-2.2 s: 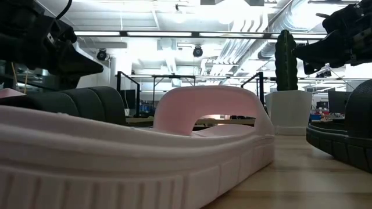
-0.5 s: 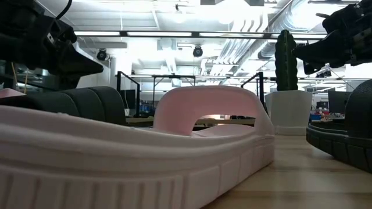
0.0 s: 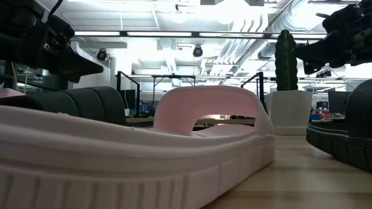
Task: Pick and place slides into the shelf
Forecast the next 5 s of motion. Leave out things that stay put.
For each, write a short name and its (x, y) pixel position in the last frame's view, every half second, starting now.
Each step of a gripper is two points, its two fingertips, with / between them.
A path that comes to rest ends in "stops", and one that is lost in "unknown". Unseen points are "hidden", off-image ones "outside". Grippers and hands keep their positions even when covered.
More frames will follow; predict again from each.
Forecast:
robot's left gripper: (101, 64)/(101, 63) (102, 61)/(102, 61) (102, 62)/(101, 61) (102, 56)/(102, 55) (102, 23)/(101, 22) outside outside outside outside outside outside
robot's right gripper: (293, 52)/(292, 52) (293, 52)/(292, 52) (293, 52)/(292, 52) (293, 52)/(292, 52) (294, 30)/(293, 31) outside outside outside outside outside outside

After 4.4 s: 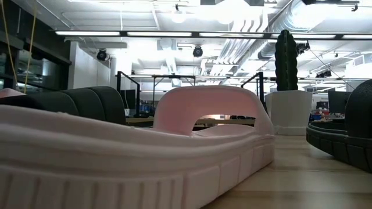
black slide sandal: (359, 132) (359, 132) (359, 132) (359, 132) (359, 132) (365, 136) (370, 138) stops
robot's right gripper: outside outside outside outside/(371, 74) outside/(360, 81) outside outside outside outside outside outside

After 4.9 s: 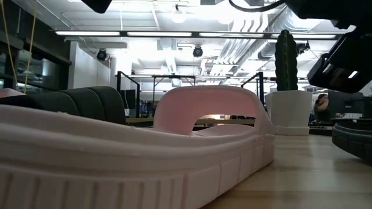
black slide sandal: (370, 138) (369, 138) (367, 138) (359, 133) (333, 112) (302, 90) (283, 86) (268, 85) (251, 78) (238, 74) (238, 85)
robot's right gripper: outside outside outside outside (358, 95)/(357, 95) (305, 67)/(305, 67) (279, 69)/(279, 69) (266, 80)/(266, 80) (243, 63)/(243, 63) (242, 63)/(242, 63) (238, 77)/(238, 77)

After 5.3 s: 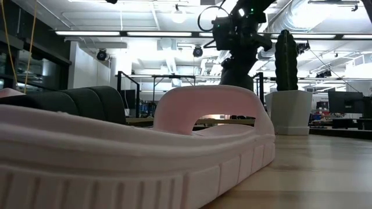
black slide sandal: (237, 91) (237, 95) (237, 100) (236, 103) (235, 104) stops
robot's right gripper: (237, 83)/(237, 83) (238, 85)/(238, 85) (237, 94)/(237, 94) (234, 95)/(234, 95) (234, 95)/(233, 95) (231, 95)/(228, 96) (232, 96)/(229, 97) (215, 90)/(212, 91) (204, 94)/(204, 94) (203, 97)/(203, 97) (212, 106)/(212, 106)

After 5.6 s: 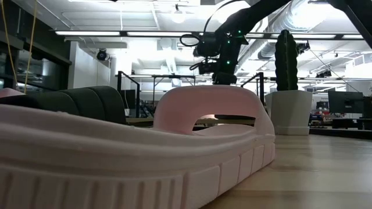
black slide sandal: (67, 115) (67, 115) (67, 115) (67, 115) (67, 115) (67, 115) (67, 115) (67, 115) (67, 115) (71, 115) (75, 115)
robot's left gripper: outside outside outside outside outside (97, 1)/outside outside (38, 48)/(33, 49) outside outside (27, 80)/outside
robot's right gripper: (217, 107)/(217, 107) (209, 105)/(209, 105) (198, 99)/(198, 99) (191, 94)/(191, 94) (188, 82)/(188, 82) (184, 75)/(184, 75) (177, 66)/(177, 66) (173, 62)/(173, 62) (173, 71)/(173, 71) (167, 64)/(167, 64) (167, 64)/(167, 64)

